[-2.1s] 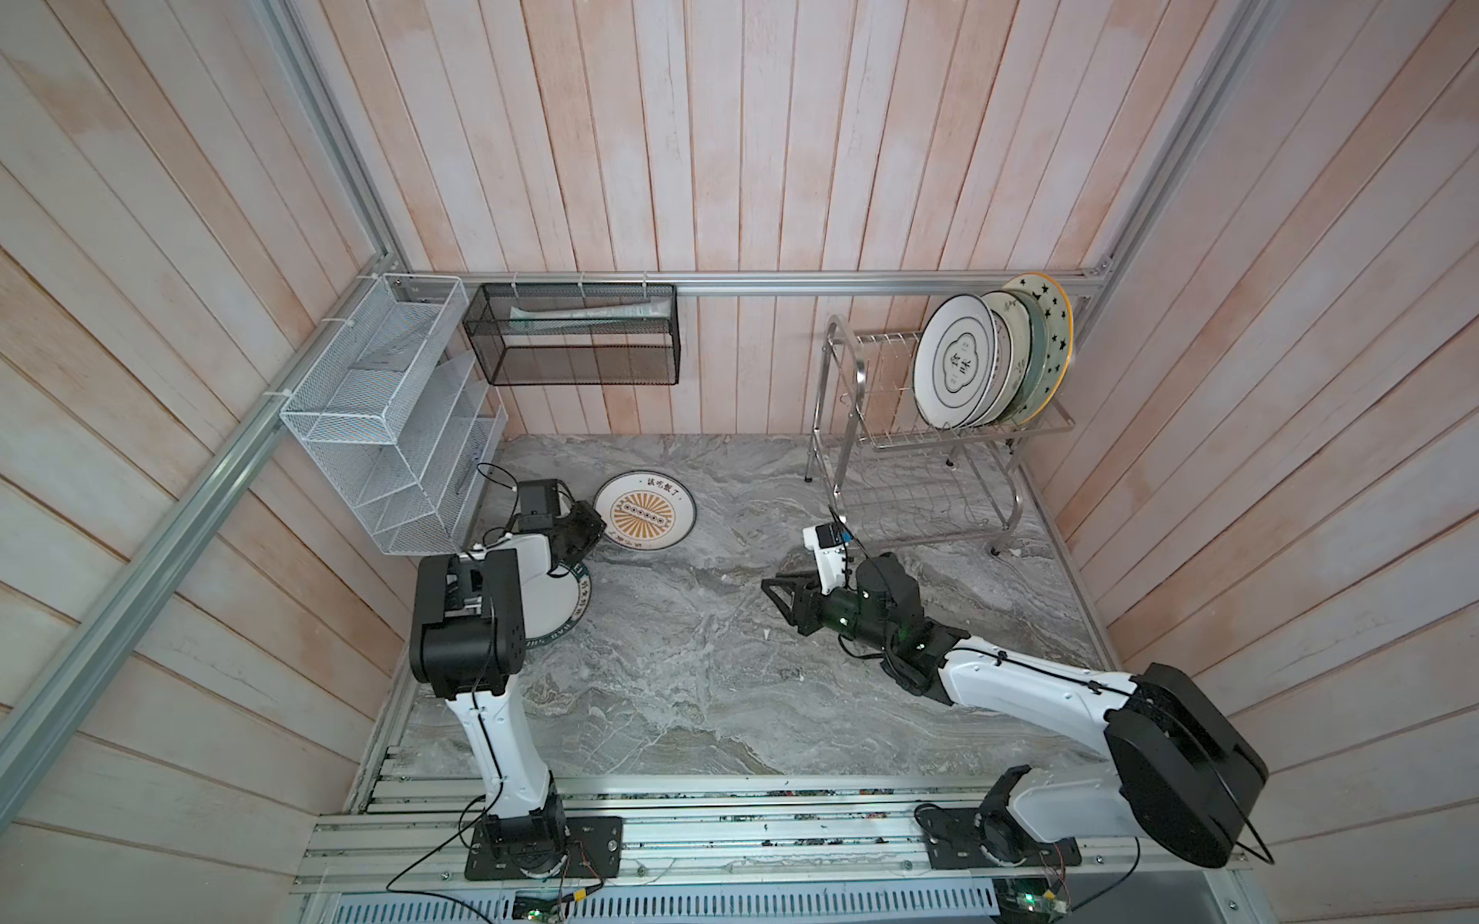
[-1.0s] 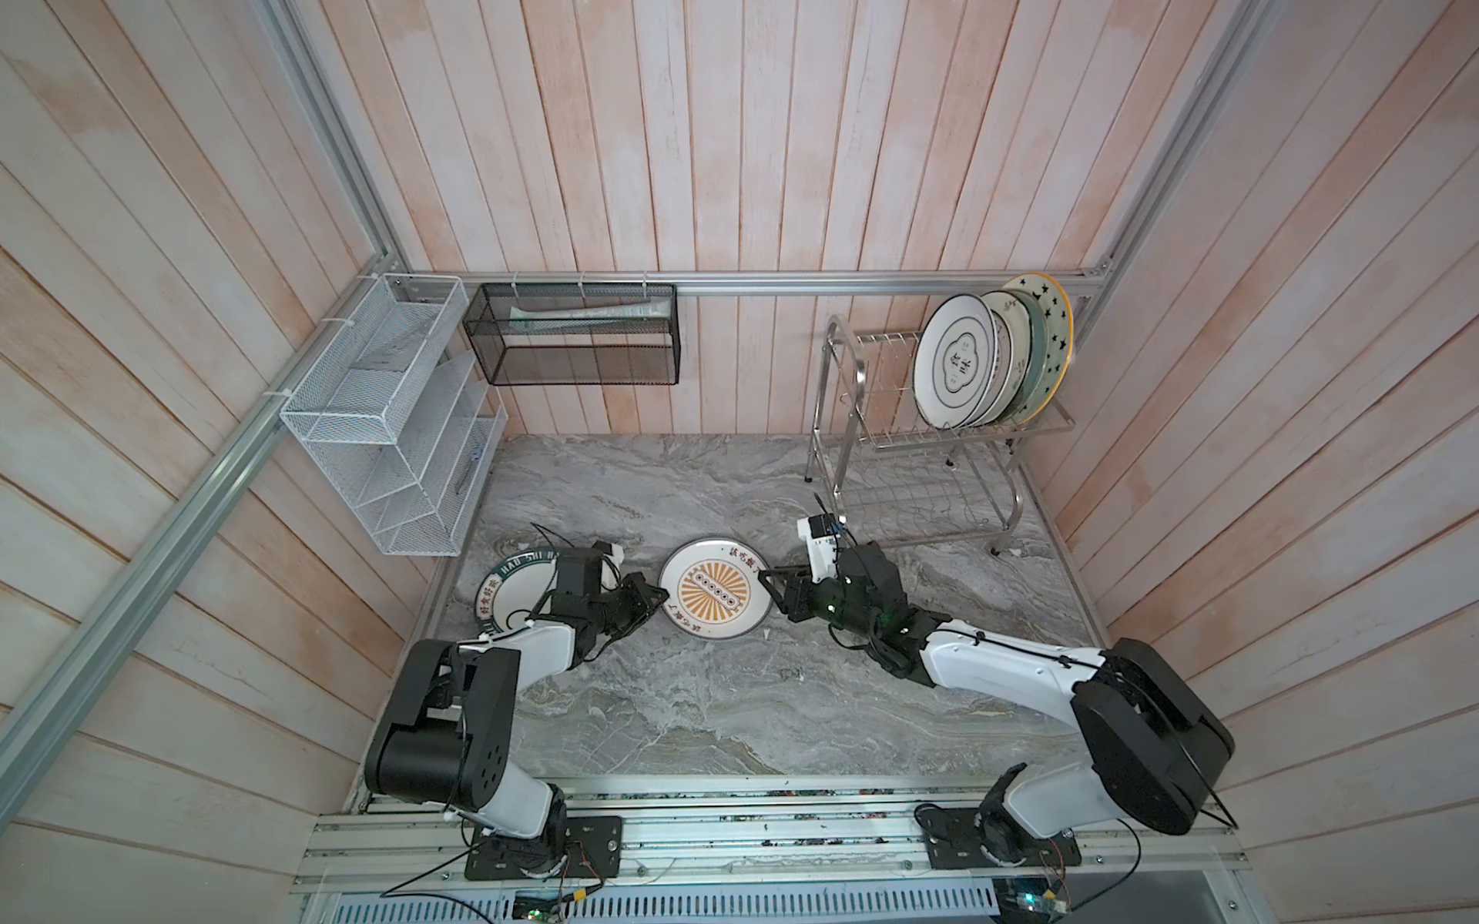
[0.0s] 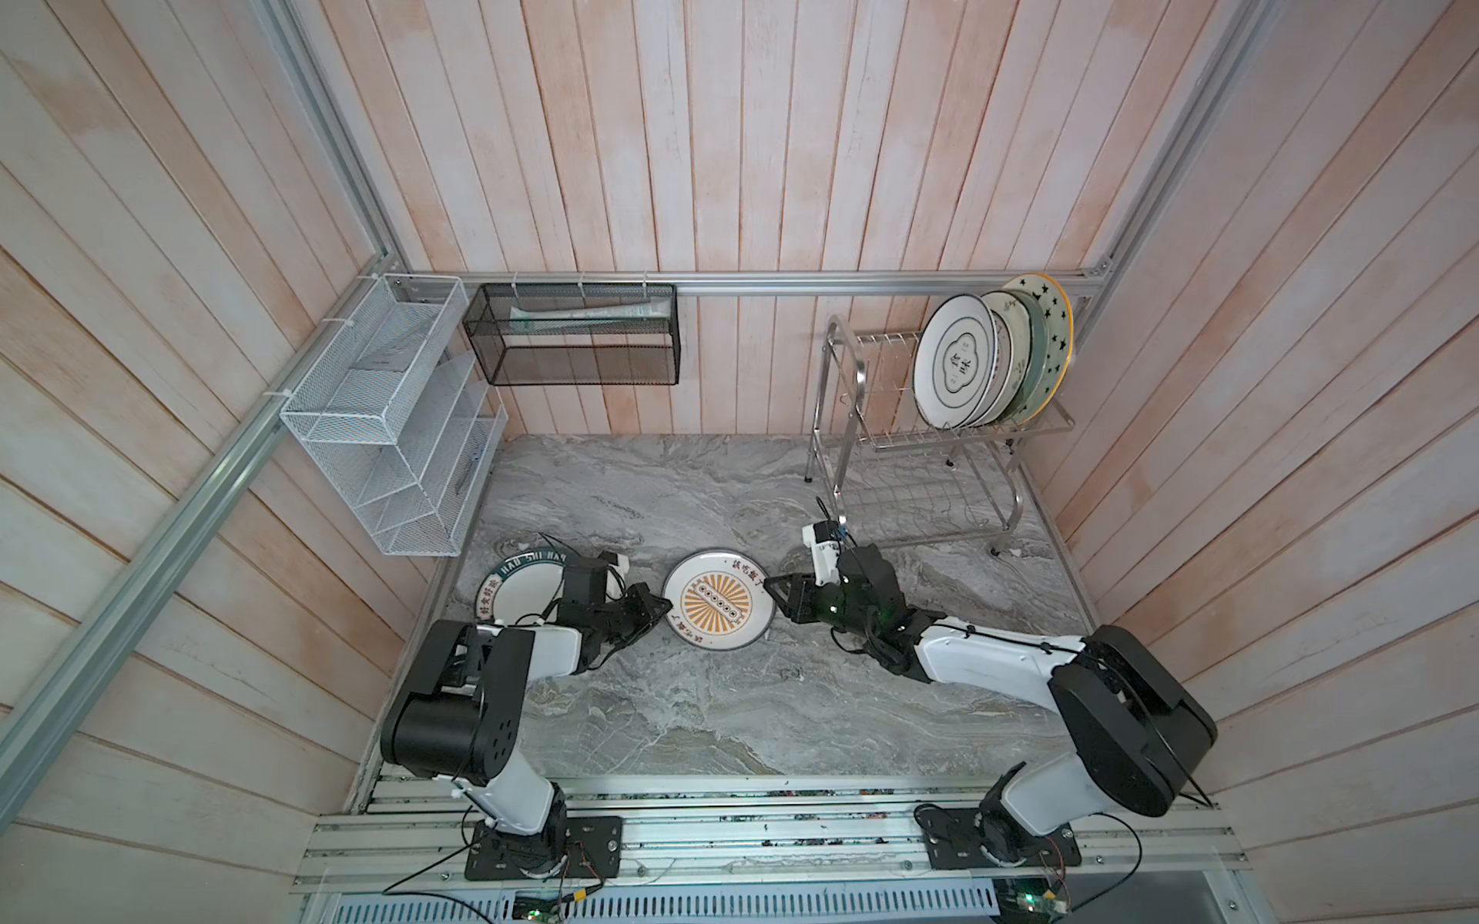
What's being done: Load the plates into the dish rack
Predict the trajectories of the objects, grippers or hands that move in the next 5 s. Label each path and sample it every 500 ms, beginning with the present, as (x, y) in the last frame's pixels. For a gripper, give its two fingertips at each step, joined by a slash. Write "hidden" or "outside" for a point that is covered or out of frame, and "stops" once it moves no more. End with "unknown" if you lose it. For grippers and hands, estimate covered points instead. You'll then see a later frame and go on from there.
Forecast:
robot's right gripper: (765, 583)/(778, 583) (765, 588)/(778, 588) (769, 602)/(783, 604) (772, 612)/(785, 615) (768, 612)/(780, 617) (761, 608)/(772, 614) (759, 604)/(768, 612) (760, 603)/(768, 610) (763, 607)/(765, 610) (762, 606)/(763, 608) (758, 589)/(760, 590)

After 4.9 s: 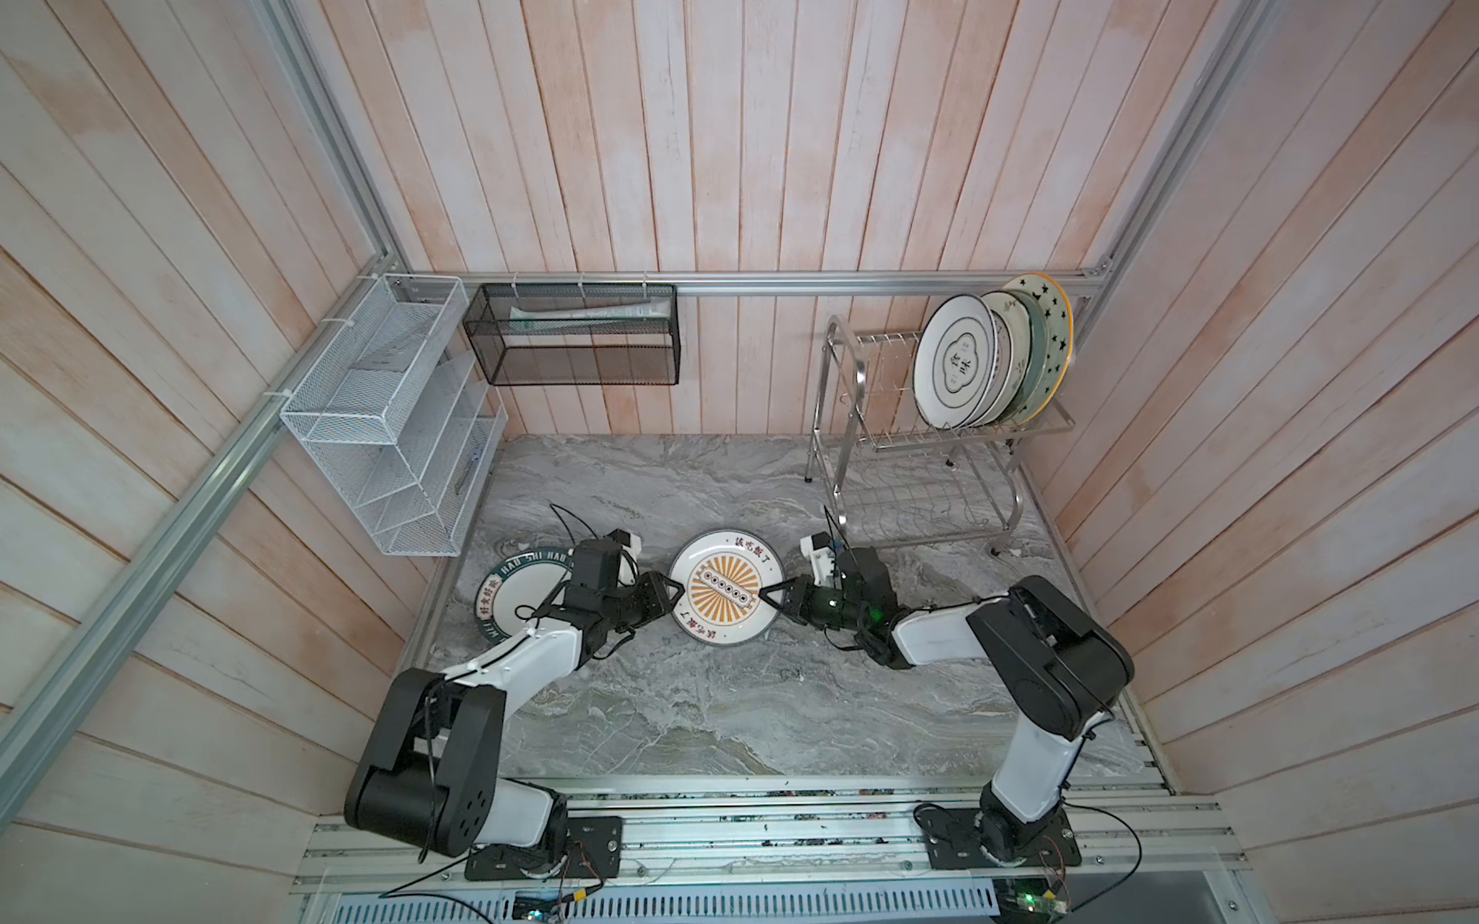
white plate with orange sunburst: (726, 587) (730, 582) (746, 504) (823, 377) (914, 318) (954, 301) (948, 300) (942, 312) (935, 328) (933, 340) (929, 350)
robot's left gripper: (669, 596)/(683, 589) (652, 563)/(668, 558) stops
robot's right gripper: (759, 594)/(761, 595) (767, 585)/(769, 585) (789, 509)/(792, 509) (865, 397)/(868, 396) (952, 345)/(955, 345) (989, 334)/(992, 334) (979, 329)/(982, 329) (957, 339)/(961, 339) (963, 348)/(967, 349) (957, 358)/(961, 358) (954, 368)/(958, 368)

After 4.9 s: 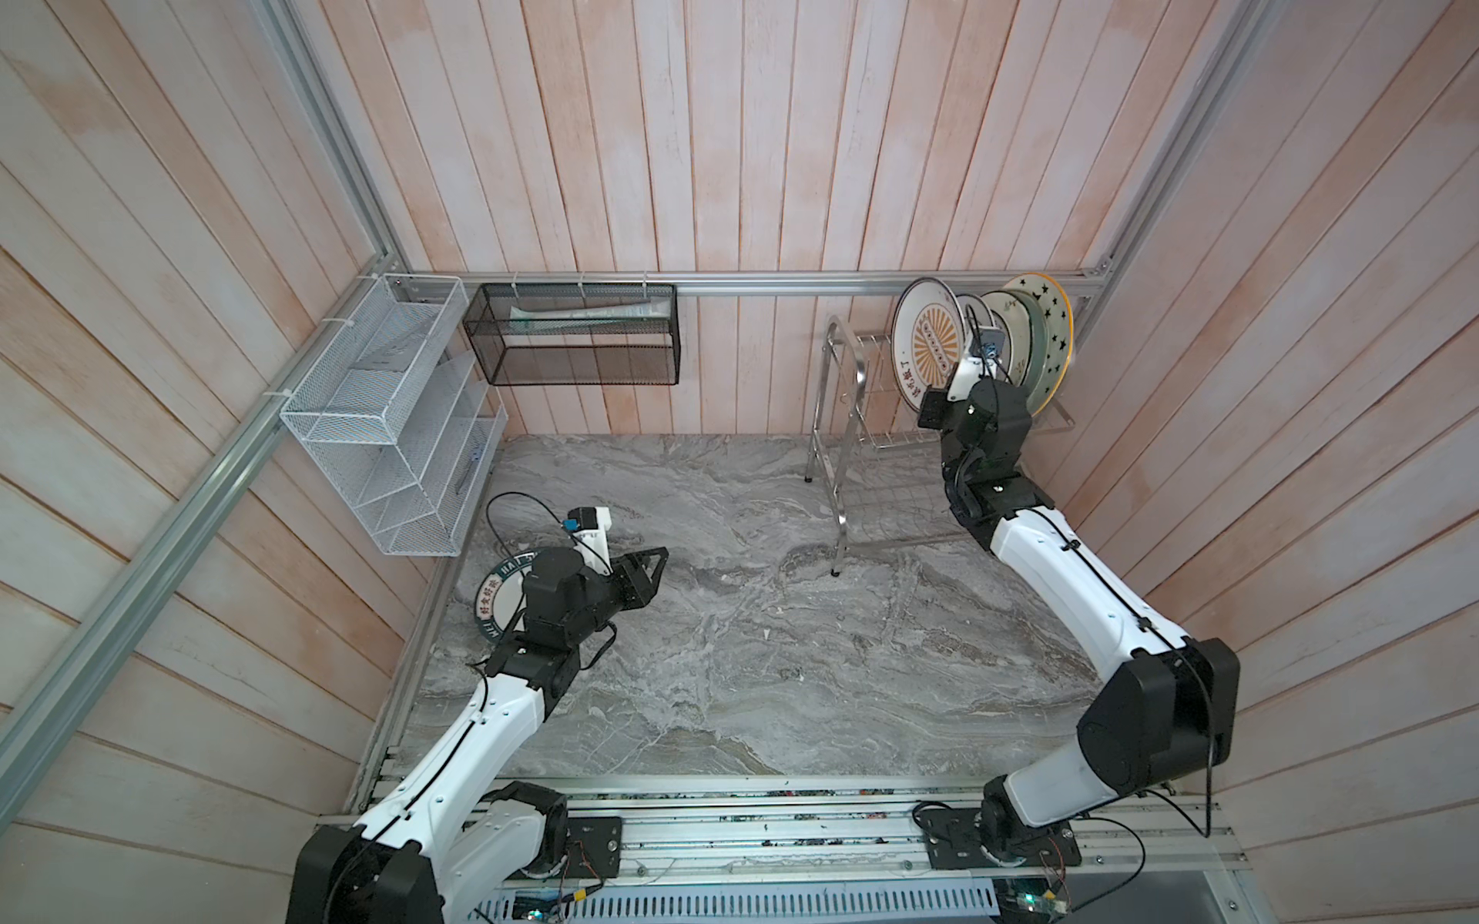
robot's left gripper: (650, 556)/(666, 552) (650, 556)/(666, 552) (650, 556)/(666, 552) (650, 556)/(666, 552) (650, 557)/(666, 554) (650, 559)/(666, 555) (649, 559)/(666, 555) (638, 565)/(657, 560) (606, 575)/(627, 563) (567, 606)/(585, 588) (556, 640)/(570, 618)
robot's right gripper: (955, 366)/(959, 366) (952, 371)/(956, 371) (957, 371)/(961, 371) (961, 372)/(965, 372) (959, 381)/(963, 381) (948, 379)/(974, 382) (966, 361)/(1004, 365) (1012, 349)/(1067, 355) (892, 420)/(933, 409) (774, 507)/(800, 493) (743, 537)/(766, 523)

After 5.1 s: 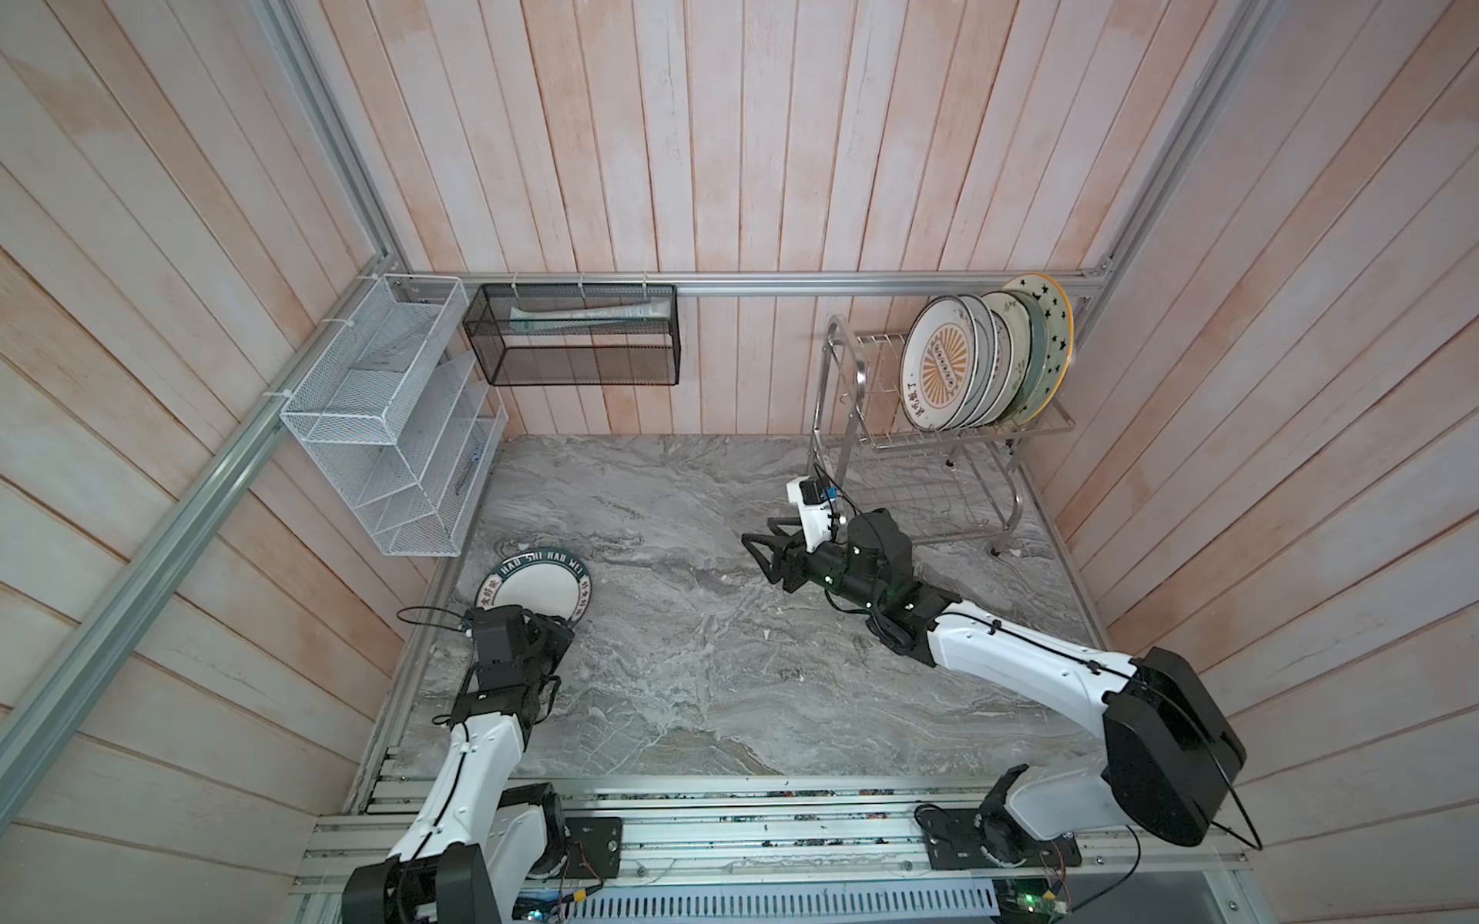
white plate with dark green lettered rim: (534, 594) (534, 594) (534, 594) (534, 594) (541, 593) (575, 591) (638, 587) (699, 592) (721, 598) stops
robot's left gripper: (549, 643)/(562, 620) (543, 663)/(552, 638) (536, 659)/(542, 638) (534, 658)/(538, 642) (535, 650)/(538, 641) (545, 637)/(545, 634) (593, 615)/(593, 613) (652, 608)/(652, 607) (667, 609)/(672, 606) stops
robot's right gripper: (743, 537)/(766, 523) (743, 538)/(766, 524) (743, 538)/(766, 525) (743, 539)/(766, 525) (742, 541)/(765, 527) (742, 542)/(765, 528) (743, 543)/(767, 530) (759, 529)/(784, 523) (760, 529)/(785, 524) (758, 540)/(781, 537) (753, 579)/(773, 581)

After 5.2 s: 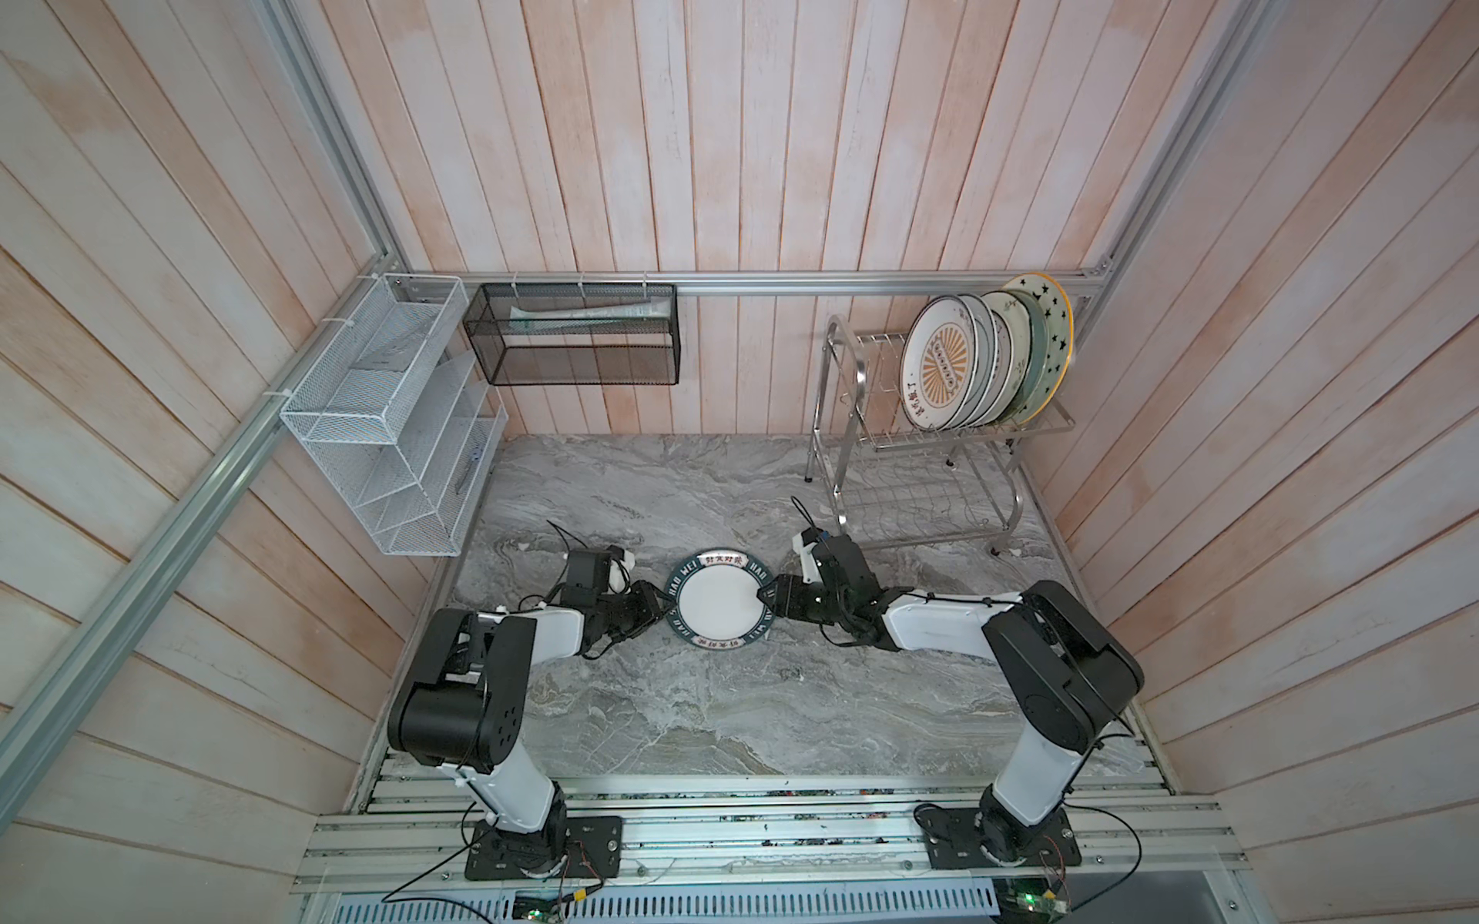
white plate with dark green lettered rim: (721, 598) (721, 598) (721, 596) (722, 588) (728, 581) (729, 576) (733, 563) (759, 513) (785, 463) (836, 407) (904, 346)
robot's left gripper: (664, 612)/(676, 603) (670, 612)/(681, 605) (676, 609)/(680, 606) (680, 599)/(681, 598) (683, 584)/(684, 583) (684, 577)/(685, 576) stops
robot's right gripper: (758, 594)/(779, 598) (756, 602)/(776, 607) (750, 602)/(766, 609) (753, 599)/(769, 606) (751, 584)/(767, 589) (763, 566)/(764, 567) (764, 565)/(766, 566) (780, 525)/(782, 524) (813, 475)/(815, 474) (862, 415)/(865, 414) (970, 339)/(974, 339)

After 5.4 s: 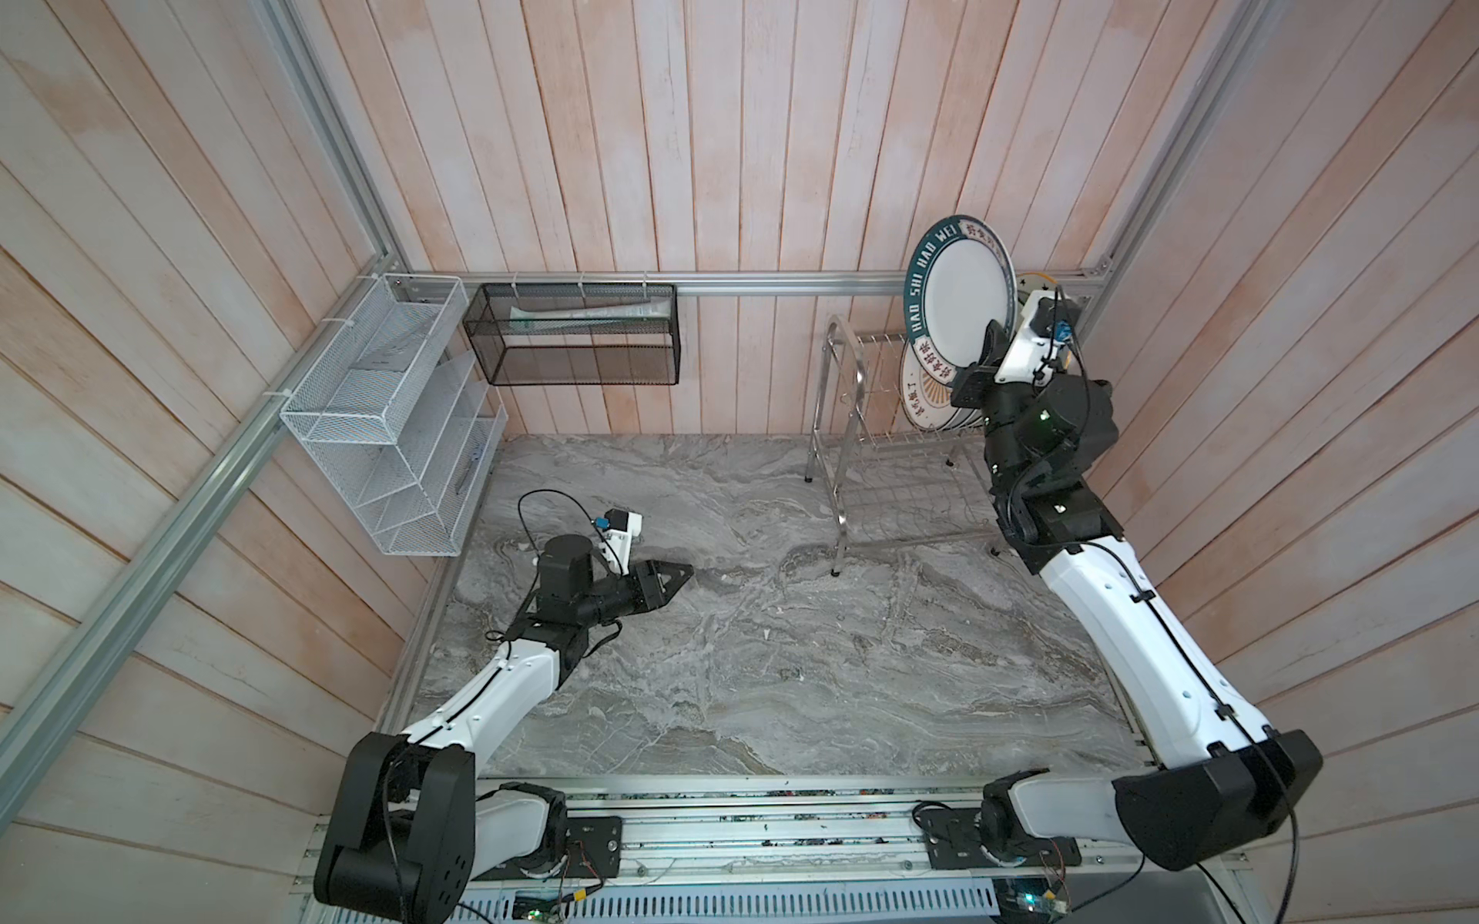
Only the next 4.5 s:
white plate with dark green lettered rim: (959, 298) (940, 317) (920, 337) (909, 346) (901, 354) (898, 358) (897, 361) (900, 363) stops
robot's right gripper: (990, 323)/(995, 324) (964, 330)/(969, 330) (946, 345)/(950, 345) (938, 350)/(942, 350) (925, 362)/(929, 362) (923, 368)/(927, 368) (918, 373)/(923, 373) (910, 373)/(922, 373) (904, 365)/(940, 365) (918, 359)/(960, 360)

